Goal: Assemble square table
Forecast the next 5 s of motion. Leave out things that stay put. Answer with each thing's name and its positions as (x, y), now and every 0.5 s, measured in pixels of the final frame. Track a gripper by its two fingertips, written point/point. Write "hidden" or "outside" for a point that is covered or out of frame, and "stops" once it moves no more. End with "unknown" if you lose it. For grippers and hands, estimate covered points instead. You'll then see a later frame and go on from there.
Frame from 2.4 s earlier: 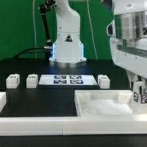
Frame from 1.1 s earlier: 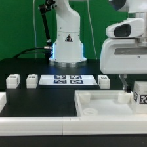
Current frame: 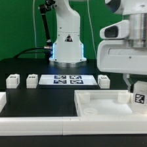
gripper: (137, 93)/outside (138, 93)/outside (145, 93)/(146, 97) (145, 92)/outside (138, 93)/outside (127, 94)/outside (136, 94)/outside (138, 94)/(146, 97) (143, 94)/(145, 98) (144, 92)/outside outside

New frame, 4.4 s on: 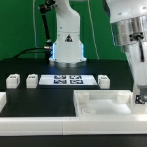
gripper: (143, 93)/(145, 98) outside outside outside outside (139, 73)/outside (127, 73)/outside (121, 76)/(146, 74) (104, 81)/(126, 78) (102, 79)/(123, 77) (97, 78)/(117, 76)

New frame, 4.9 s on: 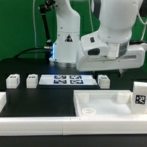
white table leg: (104, 81) (104, 81) (104, 81) (102, 81) (101, 81) (100, 71) (100, 62) (100, 59) (96, 56) (91, 52) (89, 54)
gripper: (97, 78)/(117, 77) (97, 81)/(116, 79) (95, 82)/(114, 82) (94, 83)/(112, 83) (98, 83)/(107, 83) (97, 77)/(106, 77) (96, 62)/(106, 62) (92, 53)/(103, 52) (90, 52)/(102, 51) (86, 35)/(100, 34) (83, 42)/(97, 42)

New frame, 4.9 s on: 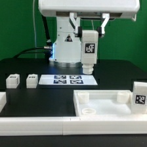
white table leg: (89, 51) (89, 66) (89, 81) (90, 91) (93, 92) (94, 92) (92, 91) (92, 96) (90, 98) stops
gripper: (82, 36)/(97, 36) (82, 62)/(96, 63) (79, 70)/(93, 71) (85, 77)/(99, 78) (85, 78)/(98, 79) (90, 74)/(103, 75) (87, 76)/(100, 77) (87, 81)/(100, 82) (81, 83)/(104, 85) (78, 83)/(107, 85) (68, 82)/(98, 83)

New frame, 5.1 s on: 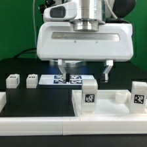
gripper: (70, 82)/(100, 82) (78, 81)/(109, 79) (73, 89)/(104, 87) (78, 92)/(94, 91) (81, 92)/(94, 93) (81, 91)/(90, 94) (83, 89)/(88, 94) (77, 87)/(100, 95) (79, 88)/(109, 92) (74, 86)/(104, 87) (83, 86)/(97, 87)

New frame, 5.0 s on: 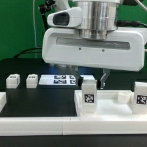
gripper: (83, 86)/(97, 87) (88, 85)/(99, 89) (92, 86)/(96, 89) (89, 86)/(102, 91) (82, 88)/(106, 93) (82, 90)/(112, 91) (88, 90)/(102, 92) (88, 91)/(99, 94) (89, 92)/(94, 94) (84, 91)/(102, 94) (79, 91)/(106, 93)

